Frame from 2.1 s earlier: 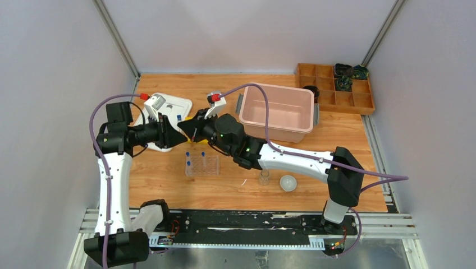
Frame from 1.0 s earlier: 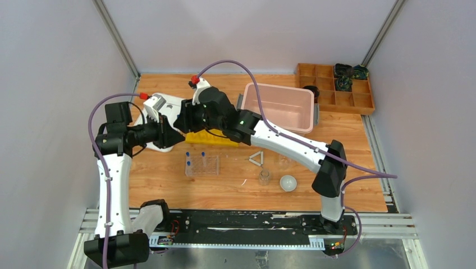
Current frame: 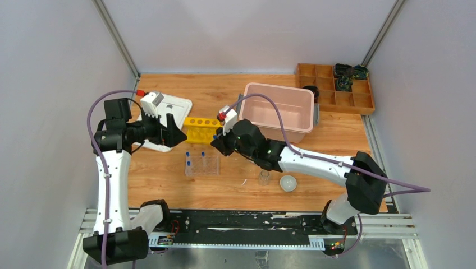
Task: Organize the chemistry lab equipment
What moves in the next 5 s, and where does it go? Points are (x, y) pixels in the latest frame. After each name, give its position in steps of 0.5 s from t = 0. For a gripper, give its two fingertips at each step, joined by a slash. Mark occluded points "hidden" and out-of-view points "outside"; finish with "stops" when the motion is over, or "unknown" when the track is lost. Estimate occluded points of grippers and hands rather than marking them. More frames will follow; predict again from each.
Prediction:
blue-capped test tube: (216, 140) (208, 158) (208, 161) (208, 163) (208, 164) stops
robot's right gripper: (212, 142)/(213, 141) (204, 158)/(205, 157) (204, 160)/(205, 159) (204, 161)/(205, 160) (203, 164)/(203, 163) (203, 166)/(203, 165) (204, 168)/(207, 162) (210, 151)/(227, 137) (265, 139)/(281, 136) (258, 161)/(267, 158) (250, 165)/(259, 159)

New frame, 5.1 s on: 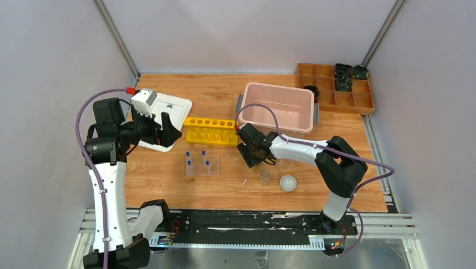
robot's right gripper: (249, 164)/(258, 158) (249, 161)/(254, 157) (244, 157)/(249, 153) (244, 159)/(247, 157) (249, 157)/(249, 157) (251, 125)/(251, 125) (257, 101)/(257, 101) (257, 111)/(257, 111) (255, 110)/(266, 107) (270, 130)/(283, 127) (275, 155)/(285, 153)

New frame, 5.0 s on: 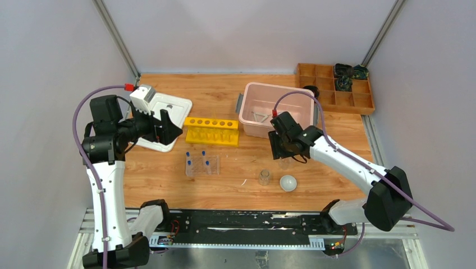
clear glass dish: (286, 159) (286, 159) (286, 148) (288, 130) (289, 111) (288, 114) stops
robot's right gripper: (275, 155)/(285, 153) (277, 160)/(282, 159) (281, 155)/(281, 155) (281, 107)/(281, 107) (288, 107)/(288, 107) (286, 114)/(286, 114) (282, 117)/(290, 113) (277, 127)/(288, 122) (285, 177)/(293, 174) (277, 180)/(286, 178) (281, 183)/(282, 183)

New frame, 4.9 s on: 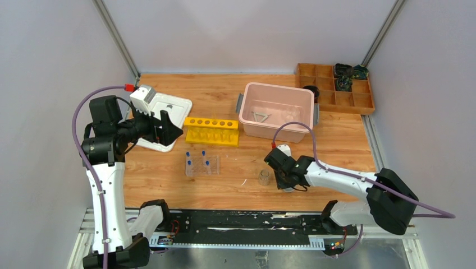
small white bowl: (288, 183) hidden (287, 108) (286, 120) hidden hidden hidden hidden hidden hidden hidden
small glass flask: (265, 177) (265, 177) (265, 177) (265, 177) (265, 177) (265, 177) (265, 177) (265, 177) (265, 177) hidden (267, 113)
robot's right gripper: (280, 184)/(283, 184) (280, 162)/(280, 162) (281, 106)/(281, 106) (280, 124)/(280, 124) (288, 137)/(288, 137) (288, 126)/(297, 125) (256, 159)/(272, 150) (257, 175)/(269, 168) (259, 176)/(266, 172) (257, 159)/(265, 155) (268, 105)/(276, 103)

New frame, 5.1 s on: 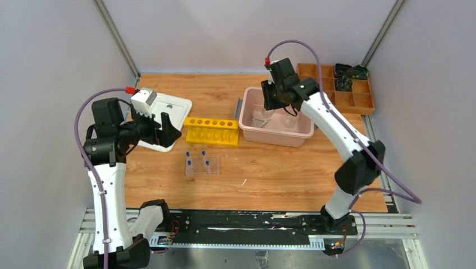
small glass flask: (267, 113) (261, 120) hidden (258, 122) (258, 122) (258, 122) (258, 122) (258, 122) hidden hidden hidden
white bin lid: (164, 122) (164, 122) (164, 122) (164, 122) (164, 122) (163, 120) (157, 110) (173, 91) (200, 90) (202, 97) (209, 95)
robot's left gripper: (161, 125)/(181, 132) (158, 131)/(178, 137) (160, 143)/(174, 146) (167, 143)/(175, 146) (171, 145)/(174, 146) (169, 145)/(169, 145) (160, 128)/(161, 129) (167, 114)/(168, 114) (180, 126)/(180, 126) (179, 132)/(179, 133) (177, 133)/(178, 134)
robot's right gripper: (266, 106)/(274, 105) (257, 121)/(264, 120) (254, 127)/(263, 125) (260, 125)/(275, 123) (267, 125)/(280, 123) (268, 124)/(282, 122) (270, 123)/(282, 120) (259, 111)/(271, 98) (231, 135)/(232, 110) (216, 130)/(210, 110) (207, 115)/(205, 109)

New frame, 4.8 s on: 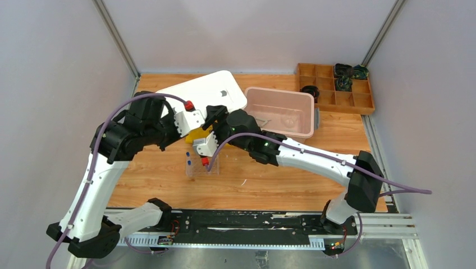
white bin lid: (202, 100) (218, 89) (242, 77) (279, 79) (282, 97) (285, 104) (292, 110) (291, 111) (286, 115) stops
robot's left gripper: (177, 133)/(177, 133) (170, 109)/(182, 136) (153, 68)/(179, 93) (178, 79)/(198, 102) (181, 90)/(200, 112) (183, 94)/(200, 116) (189, 96)/(205, 117) (203, 99)/(217, 119) (225, 84)/(239, 101) (236, 81)/(250, 96) (241, 79)/(255, 92)
robot's right gripper: (212, 123)/(206, 108) (206, 109)/(206, 106) (250, 81)/(252, 78) (283, 83)/(285, 82) (287, 95)/(288, 96) (288, 100)/(295, 104) (293, 100)/(310, 106) (292, 102)/(310, 107) (290, 98)/(306, 100) (304, 92)/(324, 95) (312, 117)/(329, 127)

